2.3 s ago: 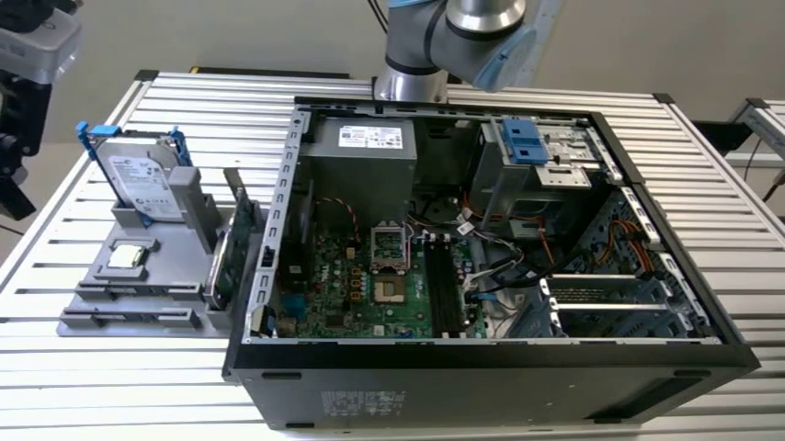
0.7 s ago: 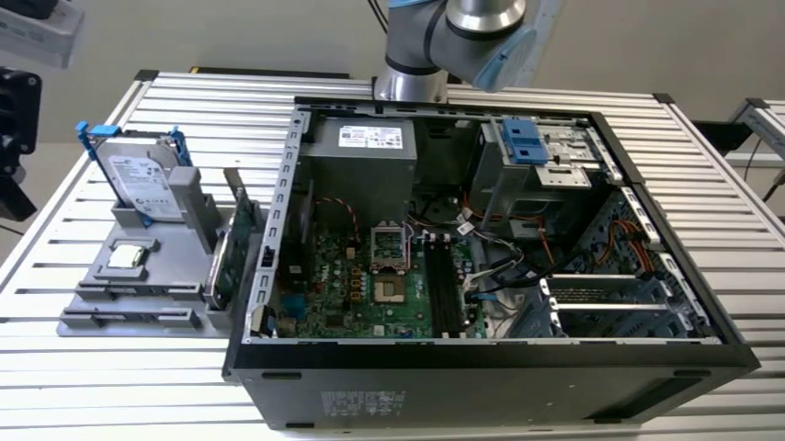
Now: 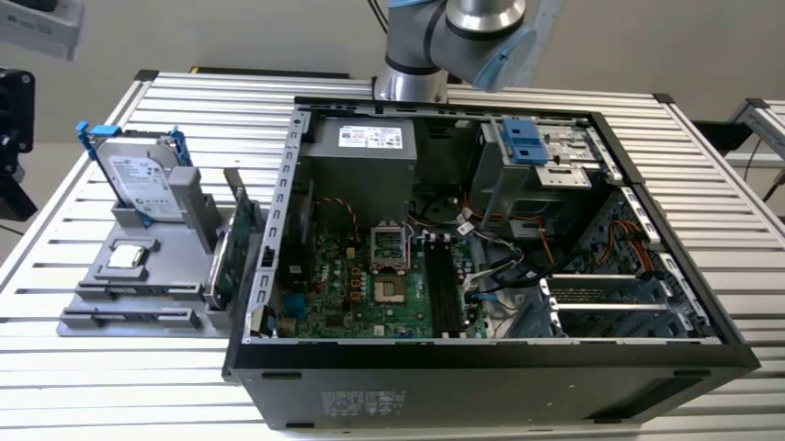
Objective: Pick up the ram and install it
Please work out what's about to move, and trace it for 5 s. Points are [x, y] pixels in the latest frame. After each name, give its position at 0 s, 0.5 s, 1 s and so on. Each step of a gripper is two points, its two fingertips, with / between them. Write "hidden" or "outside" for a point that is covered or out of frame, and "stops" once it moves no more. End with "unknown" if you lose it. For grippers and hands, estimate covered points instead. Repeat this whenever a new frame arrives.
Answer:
gripper: [18, 213]/[18, 213] [19, 213]/[19, 213] [19, 213]/[19, 213] [20, 214]/[20, 214] [20, 213]/[20, 213] [21, 213]/[21, 213] [20, 213]/[20, 213] [21, 213]/[21, 213] [35, 164]/outside stops

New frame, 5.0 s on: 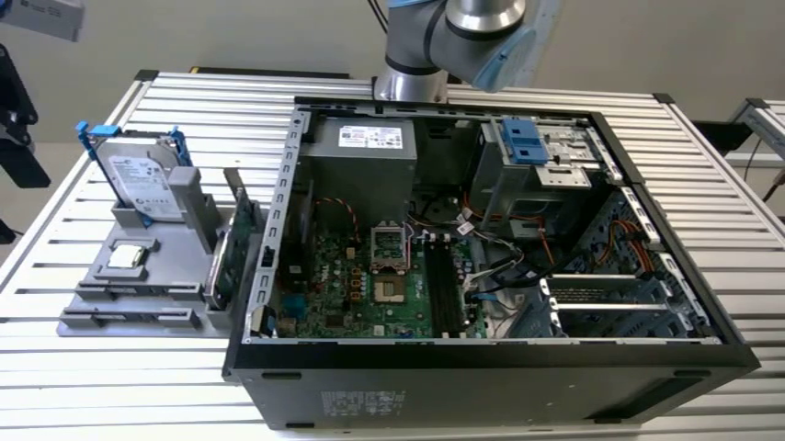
gripper: [35, 164]/outside [35, 164]/outside [39, 165]/outside [41, 166]/outside [41, 166]/outside [44, 168]/outside [47, 168]/outside [50, 166]/outside [52, 166]/outside stops

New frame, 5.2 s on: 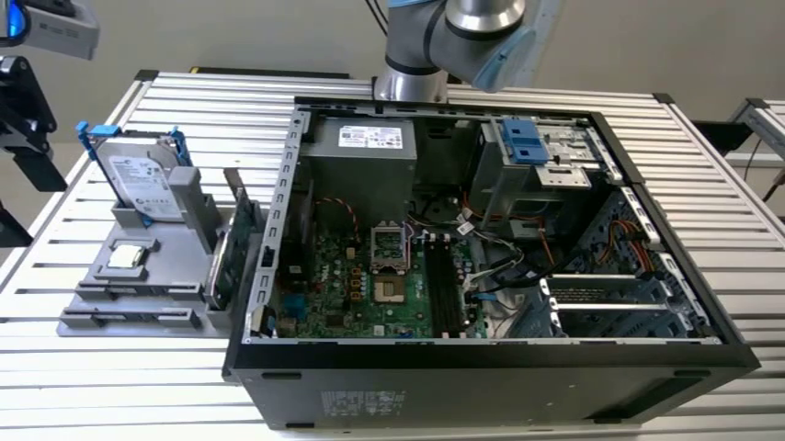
gripper: [54, 169]/[1, 249] [56, 172]/[3, 251] [58, 175]/[6, 254] [60, 178]/[10, 257] [63, 181]/[14, 259] [66, 182]/[18, 260] [70, 183]/[23, 260] [72, 184]/[26, 261] [75, 186]/[29, 262] [77, 189]/[32, 265] [78, 191]/[35, 267]

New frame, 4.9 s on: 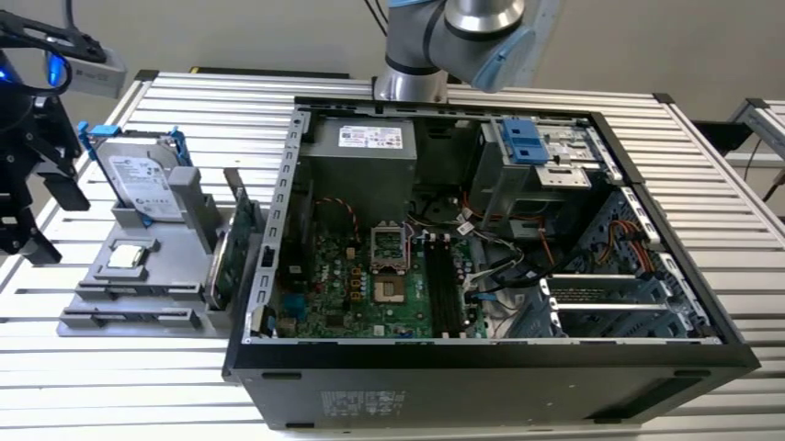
gripper: [78, 191]/[34, 266] [80, 194]/[37, 269] [83, 197]/[41, 272] [85, 200]/[43, 275] [87, 203]/[46, 278] [89, 206]/[49, 280] [91, 209]/[52, 284] [94, 212]/[56, 287] stops

